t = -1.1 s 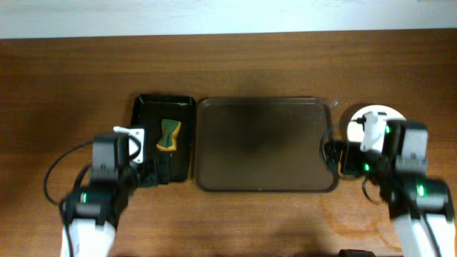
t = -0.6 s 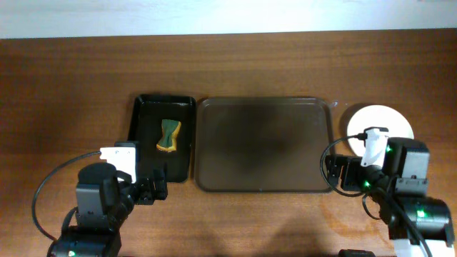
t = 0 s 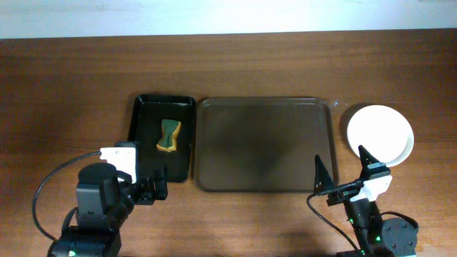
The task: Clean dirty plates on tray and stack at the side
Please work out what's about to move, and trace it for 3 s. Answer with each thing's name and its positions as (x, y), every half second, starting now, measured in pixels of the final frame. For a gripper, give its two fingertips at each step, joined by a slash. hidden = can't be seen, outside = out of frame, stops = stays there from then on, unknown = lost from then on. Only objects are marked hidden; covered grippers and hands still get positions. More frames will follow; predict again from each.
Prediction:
robot's right gripper: (318, 156)/(358, 147) (310, 164)/(346, 155) stops

